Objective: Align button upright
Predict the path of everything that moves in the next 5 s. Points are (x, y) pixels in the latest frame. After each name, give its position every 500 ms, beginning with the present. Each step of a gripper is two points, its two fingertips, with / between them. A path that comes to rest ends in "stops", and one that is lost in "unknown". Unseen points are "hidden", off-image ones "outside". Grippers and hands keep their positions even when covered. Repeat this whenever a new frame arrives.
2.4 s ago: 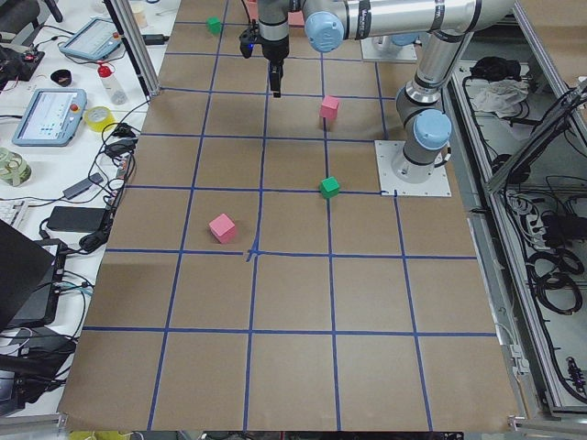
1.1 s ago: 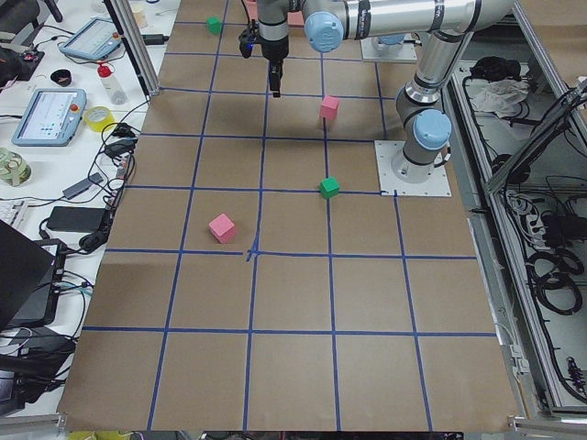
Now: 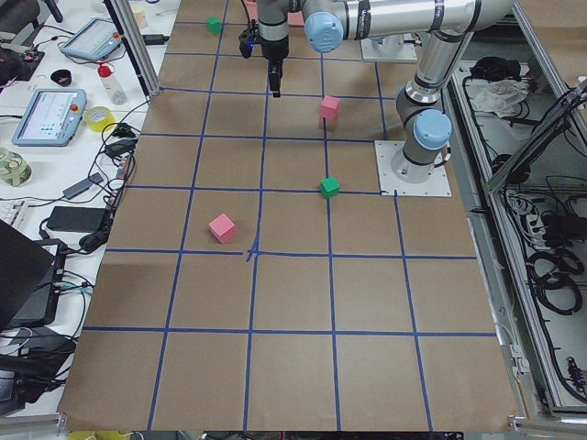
yellow-capped push button: hidden hidden hidden hidden hidden hidden hidden hidden hidden (259, 60) (263, 74)
robot's right gripper: outside (280, 2)/outside (280, 6)/outside (281, 7)/outside (281, 8)/outside (282, 7)/(284, 1) outside outside (259, 1)/outside (257, 58)/(258, 52) (261, 87)/(262, 81)

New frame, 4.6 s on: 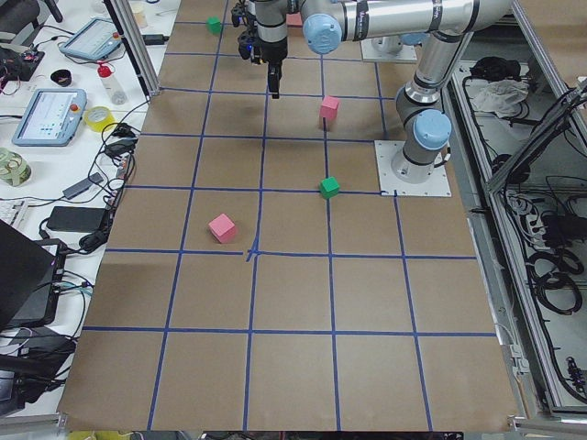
yellow-capped push button: (259, 60) (265, 78) (271, 95) stops
robot's left gripper: (276, 99)/(278, 80) (276, 99)/(278, 80) (277, 99)/(279, 80) (277, 100)/(279, 80) (277, 100)/(279, 80) (277, 100)/(279, 80) (277, 100)/(279, 80) (276, 101)/(278, 81) (272, 111)/(274, 92) (265, 110)/(268, 92) (262, 104)/(265, 87)
robot's right gripper: (258, 67)/(259, 62) (262, 89)/(263, 83) (266, 94)/(267, 88) (268, 96)/(269, 90) (266, 94)/(267, 85) (260, 81)/(262, 68) (263, 15)/(264, 2) outside outside stops

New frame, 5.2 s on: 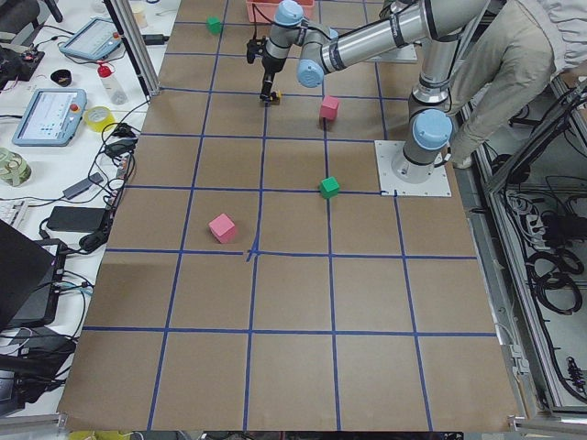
yellow-capped push button: (271, 95) (271, 95) (271, 95) (269, 93) (266, 89) (263, 85) hidden hidden hidden hidden hidden
robot's left gripper: (262, 99)/(265, 82) (268, 92)/(269, 77) (274, 96)/(273, 81) (275, 103)/(273, 89) (271, 99)/(270, 92) (267, 90)/(266, 84) (269, 85)/(263, 80) (280, 82)/(273, 79) (283, 77)/(276, 76) (287, 81)/(280, 80) (289, 84)/(282, 83)

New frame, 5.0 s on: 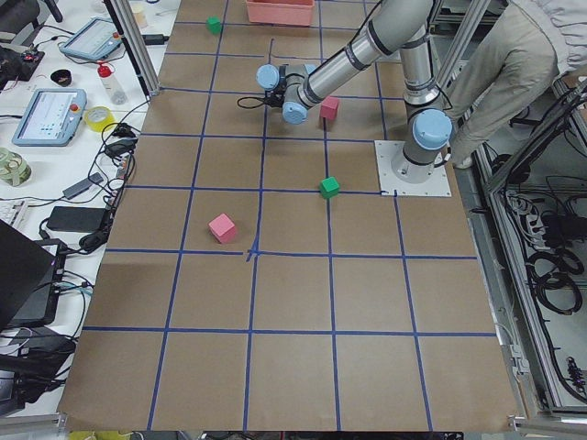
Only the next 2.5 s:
robot's left gripper: (289, 85)/(282, 83) (292, 85)/(273, 81) (276, 90)/(256, 82) (268, 106)/(252, 92) (260, 96)/(252, 77) (266, 86)/(263, 67)

